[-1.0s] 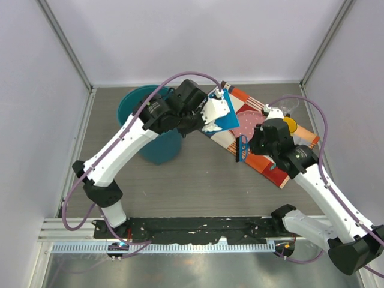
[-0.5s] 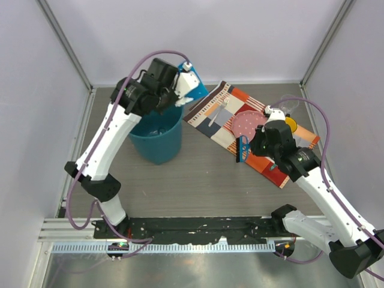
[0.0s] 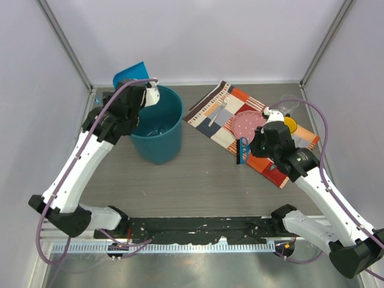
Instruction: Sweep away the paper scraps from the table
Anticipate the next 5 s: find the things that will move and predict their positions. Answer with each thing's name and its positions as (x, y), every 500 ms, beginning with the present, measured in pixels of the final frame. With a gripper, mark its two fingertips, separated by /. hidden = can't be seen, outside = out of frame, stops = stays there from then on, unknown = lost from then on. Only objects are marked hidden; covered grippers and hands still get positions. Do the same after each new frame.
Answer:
blue dustpan: (128, 80) (129, 76) (128, 53) (181, 108) (207, 180) (205, 190) stops
blue hand brush: (250, 150) (250, 151) (250, 152) (253, 148) (259, 144) (259, 147) (256, 152) (252, 157) (241, 162) (214, 181) (215, 184)
robot's left gripper: (108, 96)/(108, 98) (106, 86)/(107, 87) (99, 68)/(100, 69) (178, 119)/(179, 121) (182, 183)/(182, 184) (187, 186)/(187, 187) (187, 184)/(186, 194) (185, 169)/(186, 185) (174, 170)/(177, 184) (159, 152)/(165, 167) (154, 151)/(161, 166)
robot's right gripper: (251, 145)/(253, 145) (252, 146)/(253, 146) (252, 148)/(254, 148) (255, 143)/(256, 143) (262, 141)/(264, 141) (263, 142)/(264, 142) (259, 143)/(260, 143) (249, 156)/(250, 156) (241, 157)/(243, 156) (239, 165)/(240, 164) (219, 181)/(220, 180)

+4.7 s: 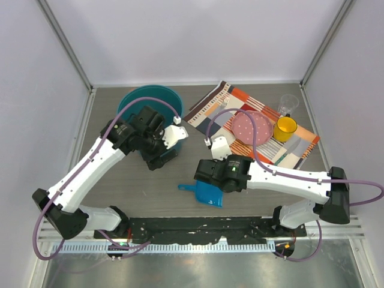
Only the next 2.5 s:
blue hand brush: (214, 182) (216, 185) (219, 187) (222, 188) stops
robot's left gripper: (155, 151)/(162, 166) (153, 153)/(160, 167) (153, 153)/(160, 168) (153, 154)/(160, 168) (130, 168)/(142, 183) (107, 177)/(124, 187)
robot's right gripper: (230, 171)/(231, 171) (213, 181)/(214, 181) (226, 180)/(228, 180) (230, 173)/(249, 174) (241, 148)/(262, 150) (248, 147)/(270, 149)

